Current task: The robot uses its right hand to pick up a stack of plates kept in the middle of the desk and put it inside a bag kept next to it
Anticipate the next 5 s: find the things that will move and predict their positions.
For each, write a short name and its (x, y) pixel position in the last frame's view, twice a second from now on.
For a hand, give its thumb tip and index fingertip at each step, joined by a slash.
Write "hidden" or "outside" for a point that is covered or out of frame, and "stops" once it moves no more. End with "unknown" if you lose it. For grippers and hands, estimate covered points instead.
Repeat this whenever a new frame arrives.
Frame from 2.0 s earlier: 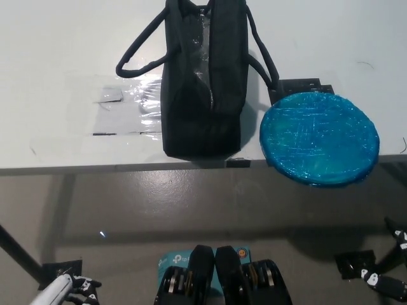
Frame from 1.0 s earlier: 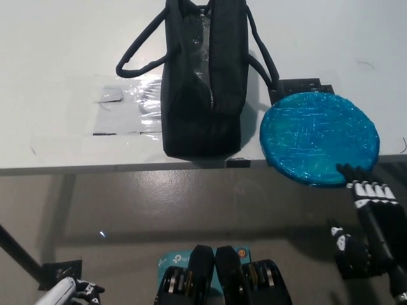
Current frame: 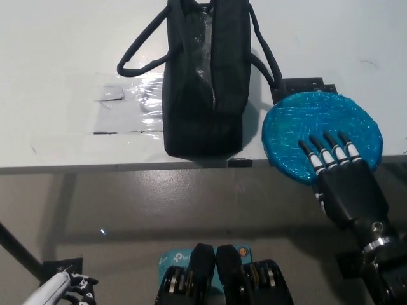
blue wrapped stack of plates: (319, 139) (319, 139) (319, 139) (317, 132) (313, 128) (299, 130) (311, 113) (367, 93) (394, 48) (352, 0) (278, 2)
right robot hand: (314, 183)/(300, 142) (317, 211)/(307, 163) (338, 188)/(331, 147) (340, 173)/(331, 136) (333, 170)/(321, 137) (314, 173)/(306, 142) (316, 157)/(321, 126) (355, 132)/(379, 114) (395, 67)/(404, 55) (370, 3)/(379, 0) (293, 4)/(316, 2)

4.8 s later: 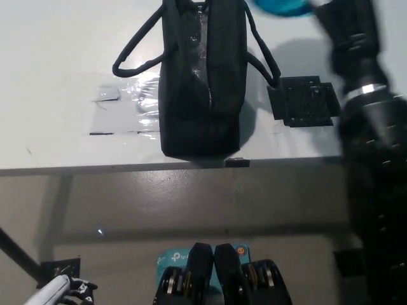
blue wrapped stack of plates: (286, 0) (262, 6) (244, 14) (243, 32) (243, 46) (230, 46) (215, 38) (208, 48) (208, 56) (210, 56) (205, 56)
left robot hand: (98, 287)/(89, 304) (98, 288)/(90, 304) (99, 289)/(90, 304) (99, 290)/(91, 304) (100, 290)/(93, 304) (102, 292)/(95, 304) (103, 290)/(96, 304) (104, 289)/(96, 304) (103, 297)/(96, 304) (104, 301)/(97, 304) (104, 302)/(97, 304)
right robot hand: (304, 0)/(324, 0) (272, 13)/(299, 7) (245, 26)/(277, 16) (241, 49)/(270, 36) (238, 69)/(265, 51) (224, 68)/(249, 49) (210, 54)/(237, 39) (206, 72)/(227, 41) (210, 75)/(245, 10) (279, 10)/(345, 1) (354, 181)/(384, 154)

